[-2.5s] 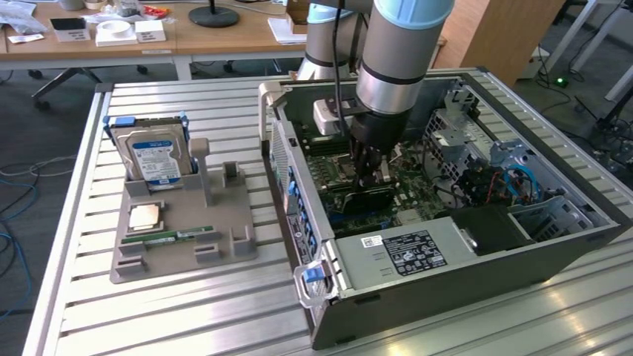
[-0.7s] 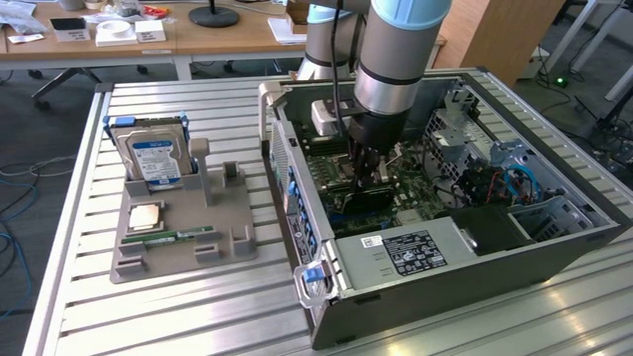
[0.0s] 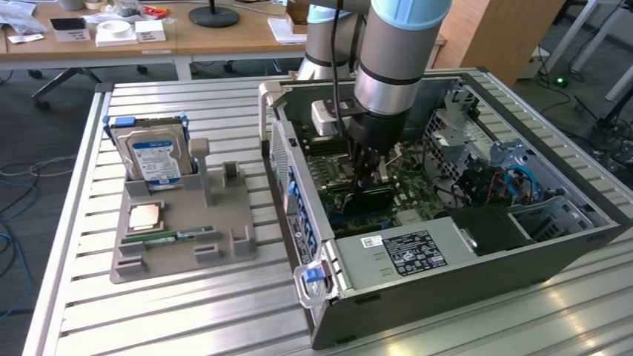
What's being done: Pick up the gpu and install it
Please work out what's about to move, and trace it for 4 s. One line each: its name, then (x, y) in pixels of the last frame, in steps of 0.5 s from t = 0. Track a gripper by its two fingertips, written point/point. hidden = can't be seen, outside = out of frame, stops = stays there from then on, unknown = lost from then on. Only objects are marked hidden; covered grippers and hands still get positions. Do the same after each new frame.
gripper: (357, 189)/(357, 189) (357, 189)/(357, 189) (357, 189)/(357, 189) (357, 189)/(357, 189) (357, 188)/(357, 189) (358, 186)/(358, 186) (359, 181)/(359, 182) (361, 175)/(361, 175) (364, 167)/(364, 167)

